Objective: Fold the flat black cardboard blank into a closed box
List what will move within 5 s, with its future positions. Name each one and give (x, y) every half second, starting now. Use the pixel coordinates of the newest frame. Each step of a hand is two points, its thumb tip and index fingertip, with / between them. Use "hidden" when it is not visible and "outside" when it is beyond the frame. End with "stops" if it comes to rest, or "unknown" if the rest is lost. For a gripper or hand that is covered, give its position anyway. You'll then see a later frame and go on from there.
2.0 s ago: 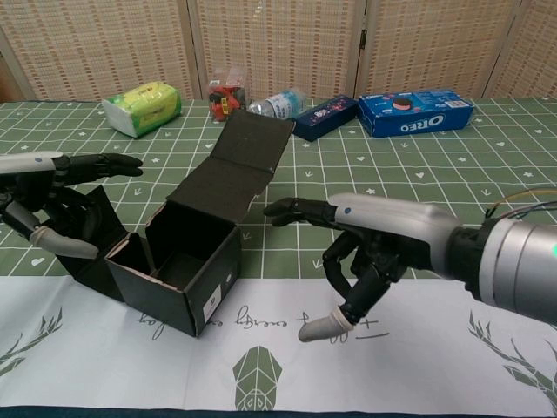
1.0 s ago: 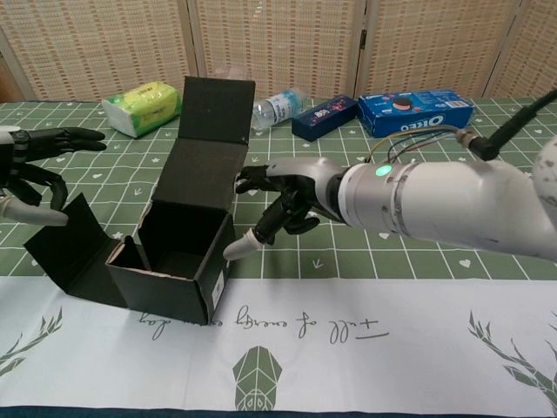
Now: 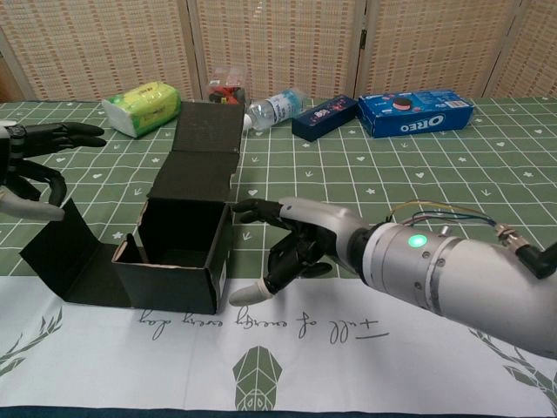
black cardboard box: (161, 230) (161, 230) (175, 208) (201, 126) (204, 78) (191, 103) (187, 130) (193, 159) (198, 173) (200, 183) (202, 188)
left robot hand: (64, 214)/(104, 132) (53, 208)/(93, 127) (32, 178)/(60, 96) (32, 147)/(35, 67) (67, 136)/(62, 56) (106, 110)/(110, 19) (103, 100)/(114, 6) (127, 139)/(164, 44) (135, 158)/(179, 115) (139, 170)/(187, 161) (141, 178)/(182, 175)
right robot hand: (230, 300)/(231, 208) (207, 301)/(225, 208) (203, 270)/(232, 192) (230, 183)/(271, 122) (239, 136)/(285, 86) (218, 164)/(264, 108) (213, 192)/(255, 126) (219, 219)/(252, 144) (223, 231)/(251, 156) (226, 241)/(250, 164) (231, 248)/(252, 168)

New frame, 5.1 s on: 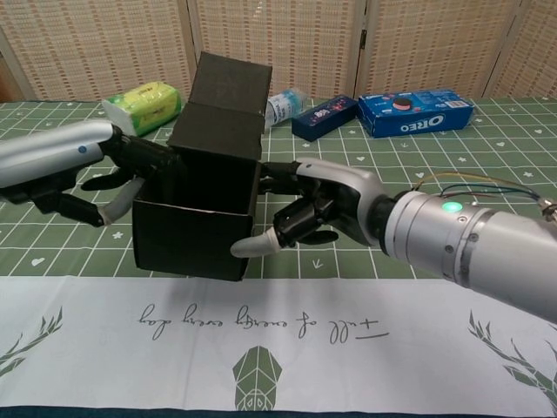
black cardboard box: (203, 189) (213, 204) (215, 207) (217, 199) (209, 208) (211, 210) (211, 210) (211, 210) (213, 211) (214, 207) (206, 167)
left robot hand: (142, 180)/(179, 176) (151, 207)/(180, 197) (153, 266)/(183, 196) (111, 254)/(179, 161) (77, 232)/(132, 129) (92, 243)/(132, 147) (128, 262)/(150, 180) (170, 267)/(177, 189) (191, 269)/(185, 193) (193, 259)/(186, 190) (175, 219)/(177, 145)
right robot hand: (232, 249)/(252, 169) (247, 264)/(259, 180) (257, 261)/(261, 185) (253, 253)/(259, 183) (250, 261)/(251, 177) (300, 207)/(297, 116) (376, 110)/(370, 18) (392, 110)/(385, 18) (404, 115)/(396, 24) (400, 133)/(399, 59) (363, 114)/(368, 91)

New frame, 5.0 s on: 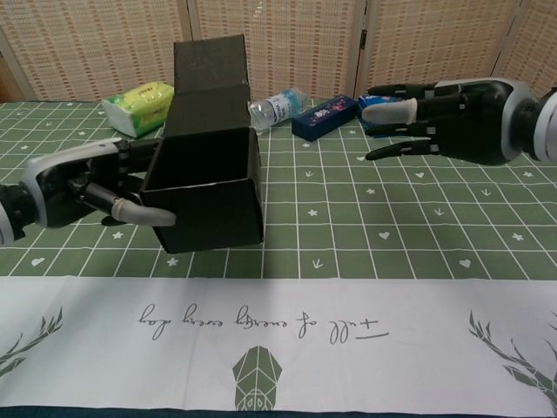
black cardboard box: (206, 167) (231, 142) (234, 141) (246, 156) (247, 174) (236, 195) (238, 219) (243, 224) (239, 226) (244, 230) (245, 229)
left robot hand: (175, 219)/(177, 145) (185, 201)/(191, 115) (183, 199)/(194, 108) (191, 219)/(206, 119) (204, 237)/(212, 140) (211, 243)/(200, 150) (198, 239)/(212, 165) (207, 247)/(214, 177) (208, 250)/(210, 183) (203, 266)/(209, 190) (177, 258)/(194, 179)
right robot hand: (363, 114)/(368, 91) (307, 82)/(302, 103) (295, 89)/(284, 96) (294, 79)/(280, 64) (257, 74)/(243, 47) (199, 111)/(205, 64) (211, 175)/(198, 98) (226, 204)/(198, 120) (250, 222)/(206, 138) (261, 230)/(213, 153) (261, 232)/(215, 169)

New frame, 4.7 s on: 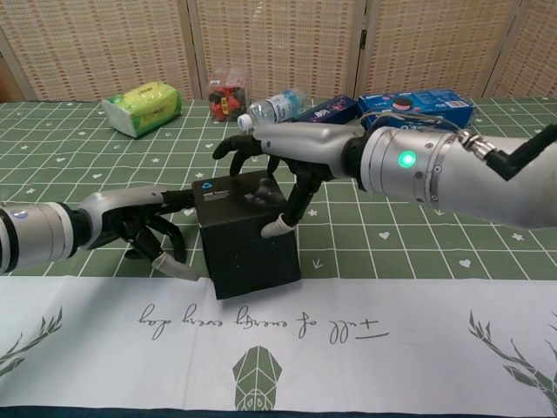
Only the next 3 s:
left robot hand: (198, 276)/(209, 195) (162, 246)/(184, 169) (122, 212)/(143, 135) (100, 189)/(118, 112) (88, 171)/(103, 90) (30, 148)/(37, 48) outside
right robot hand: (262, 233)/(214, 156) (261, 232)/(215, 178) (265, 225)/(228, 189) (264, 223)/(237, 196) (272, 209)/(237, 171) (387, 145)/(346, 90) outside

